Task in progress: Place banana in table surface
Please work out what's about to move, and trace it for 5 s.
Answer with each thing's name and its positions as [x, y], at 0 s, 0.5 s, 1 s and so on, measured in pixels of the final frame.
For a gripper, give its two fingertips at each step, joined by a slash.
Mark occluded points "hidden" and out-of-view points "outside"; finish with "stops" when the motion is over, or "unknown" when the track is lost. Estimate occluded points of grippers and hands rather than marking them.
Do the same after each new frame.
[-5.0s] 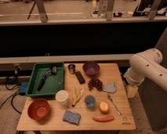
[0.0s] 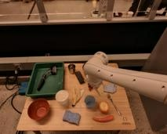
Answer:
robot's right gripper: [99, 96]/[85, 84] [96, 96]/[82, 84] [94, 96]/[79, 85] [92, 97]/[77, 87] [91, 99]/[76, 90] [90, 101]/[75, 92] [86, 96]/[70, 88] [79, 95]/[62, 90] [80, 95]/[64, 90] [82, 96]/[66, 91] [83, 98]/[67, 93]

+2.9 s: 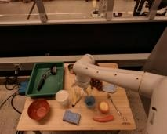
robot's right gripper: [88, 98]/[72, 89] [79, 95]/[62, 89] [80, 95]/[63, 91] [82, 95]/[65, 91] [82, 97]/[66, 92] [82, 99]/[68, 94] [78, 98]/[72, 97] [75, 95]/[74, 94] stops

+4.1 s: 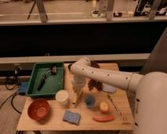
yellow banana peel: [77, 95] [77, 95] [76, 94] [75, 92] [75, 90] [77, 89] [78, 89] [78, 90] [79, 91] [79, 93] [80, 95]
robot's right gripper: [76, 95]/[74, 94] [76, 95]/[75, 94] [76, 94]/[75, 94] [75, 92]/[73, 92] [75, 91]/[73, 90] [76, 89]/[75, 89] [77, 88]/[75, 88] [77, 89]/[76, 89] [78, 91]/[77, 90] [79, 93]/[78, 92] [82, 96]/[74, 93]

